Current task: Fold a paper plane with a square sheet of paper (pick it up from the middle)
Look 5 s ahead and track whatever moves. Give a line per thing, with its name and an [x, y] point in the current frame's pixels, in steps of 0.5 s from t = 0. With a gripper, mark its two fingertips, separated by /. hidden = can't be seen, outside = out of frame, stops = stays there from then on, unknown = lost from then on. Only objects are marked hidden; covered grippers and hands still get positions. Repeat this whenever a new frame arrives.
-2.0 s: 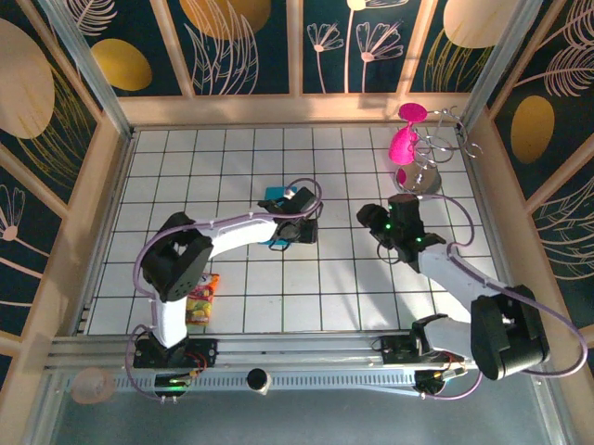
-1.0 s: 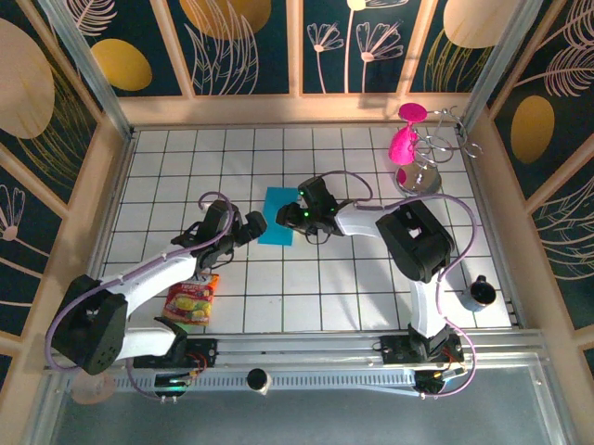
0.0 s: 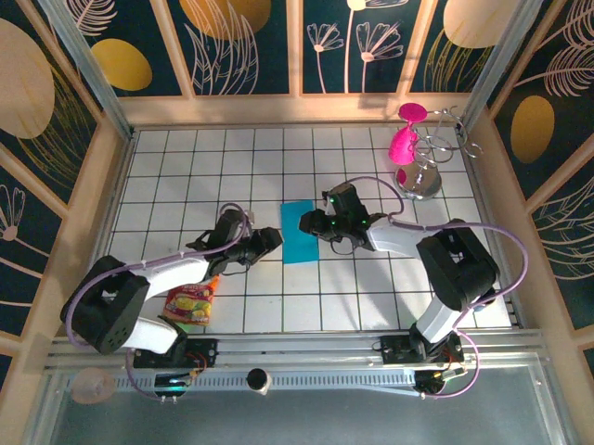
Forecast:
robot's left gripper: [268, 249]/[280, 240] [277, 260]/[285, 254] [287, 255]/[293, 251] [286, 242]/[291, 238] [289, 235]/[290, 234] [290, 232]/[290, 232] [289, 232]/[289, 232] [289, 233]/[289, 233] [288, 235]/[288, 235] [287, 233]/[289, 230] [273, 220]/[280, 214]
robot's right gripper: [300, 225]/[309, 229] [304, 235]/[312, 239] [305, 234]/[312, 238] [305, 234]/[312, 238] [306, 233]/[313, 238] [303, 225]/[320, 222] [287, 259]/[299, 243] [291, 253]/[302, 240] [293, 246]/[299, 239] [293, 249]/[293, 249] [289, 260]/[289, 260]

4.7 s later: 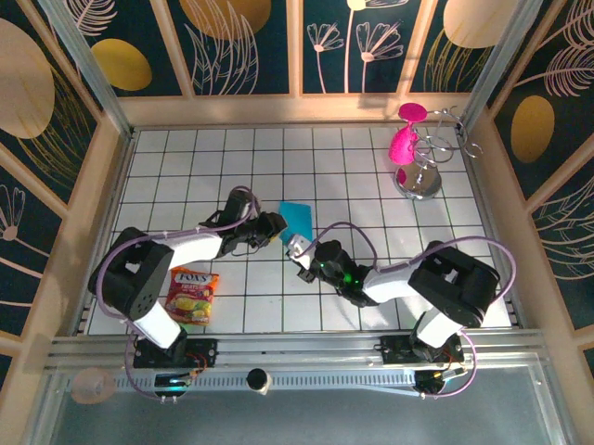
blue paper sheet: [297, 232] [291, 244] stops
robot's left gripper: [279, 232]/[285, 226] [278, 217]/[284, 213] [287, 230]/[290, 228] [287, 230]/[289, 229] [288, 230]/[289, 229] [288, 230]/[289, 229] [288, 230]/[289, 229] [287, 229]/[289, 228] [280, 233]/[286, 229] [290, 247]/[292, 245] [292, 250]/[294, 248]
robot's right gripper: [292, 250]/[292, 250] [289, 263]/[289, 263] [290, 268]/[290, 268] [293, 258]/[293, 258] [298, 256]/[298, 256] stops

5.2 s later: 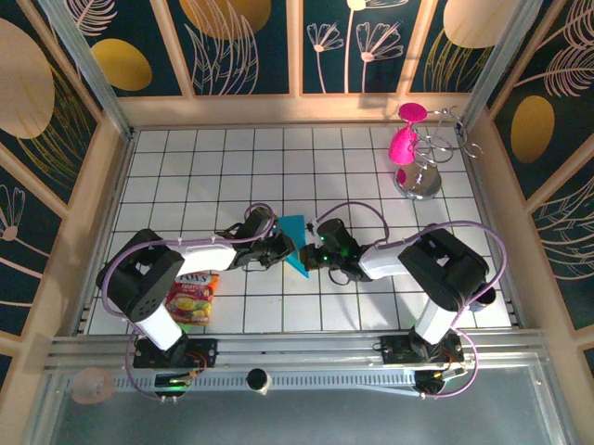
robot's right gripper: [301, 253]/[301, 253] [300, 252]/[300, 252] [300, 252]/[300, 252] [295, 248]/[303, 248] [302, 244]/[305, 244] [294, 258]/[294, 258] [295, 262]/[296, 262] [297, 266]/[297, 266] [297, 266]/[297, 266] [312, 279]/[313, 279] [303, 261]/[304, 261]

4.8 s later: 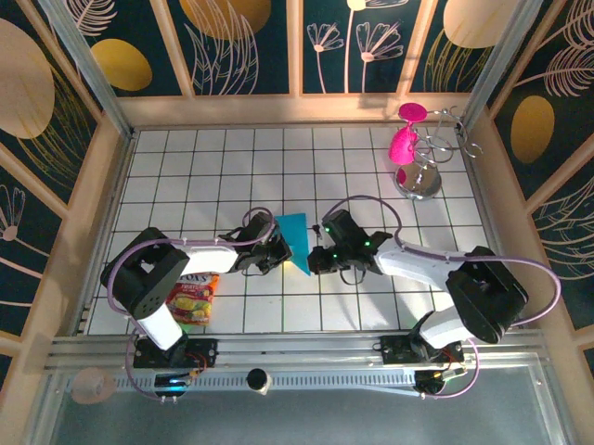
robot's left gripper: [287, 255]/[287, 255] [287, 255]/[287, 255] [294, 245]/[295, 245] [295, 254]/[296, 254] [291, 255]/[292, 255] [277, 244]/[277, 244] [256, 232]/[257, 232] [259, 239]/[266, 233] [268, 247]/[276, 240] [271, 250]/[279, 242] [276, 244]/[281, 239]
robot's right gripper: [309, 265]/[309, 265] [304, 266]/[304, 266] [302, 264]/[302, 264] [302, 264]/[302, 264] [303, 264]/[303, 264] [302, 261]/[303, 261] [302, 260]/[302, 260] [292, 235]/[296, 235] [295, 245]/[300, 246] stops

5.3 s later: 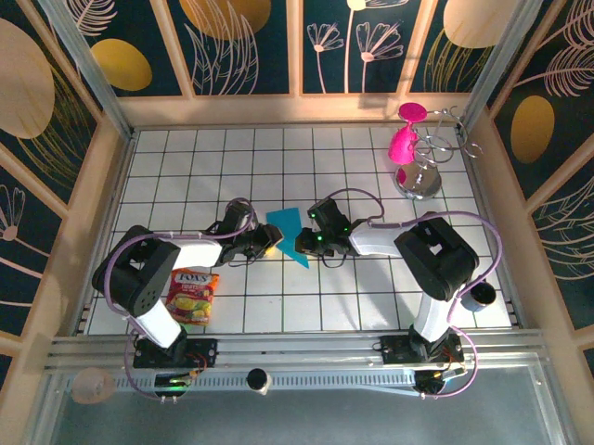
blue paper sheet: [288, 235] [288, 235] [288, 235] [288, 235] [285, 232] [279, 227] [276, 224] [276, 224] [273, 227] [272, 230] [272, 233]
robot's left gripper: [274, 244]/[280, 237] [268, 244]/[276, 236] [275, 239]/[281, 234] [276, 238]/[281, 233] [278, 236]/[278, 236] [273, 225]/[273, 225] [271, 224]/[271, 224] [271, 223]/[271, 223] [269, 226]/[271, 224] [253, 224]/[262, 214] [241, 223]/[252, 213]
robot's right gripper: [297, 247]/[301, 247] [297, 247]/[301, 247] [297, 247]/[301, 247] [297, 246]/[301, 247] [296, 245]/[301, 246] [288, 236]/[296, 233] [288, 246]/[295, 242] [282, 243]/[290, 239] [286, 243]/[290, 241] [287, 246]/[287, 246] [286, 249]/[286, 249]

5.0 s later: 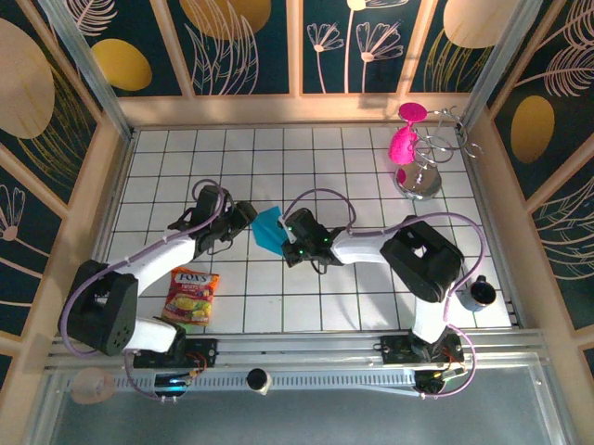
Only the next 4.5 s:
blue paper sheet: [272, 233] [283, 242] [290, 247] stops
robot's left gripper: [240, 223]/[252, 213] [264, 241]/[274, 232] [281, 245]/[290, 237] [282, 250]/[291, 242] [280, 254]/[290, 246] stops
robot's right gripper: [286, 249]/[286, 249] [295, 258]/[295, 258] [302, 265]/[304, 264] [303, 264]/[306, 264] [304, 265]/[306, 265] [304, 264]/[306, 264] [297, 255]/[305, 254] [298, 257]/[305, 256] [301, 258]/[304, 257] [300, 259]/[300, 259]

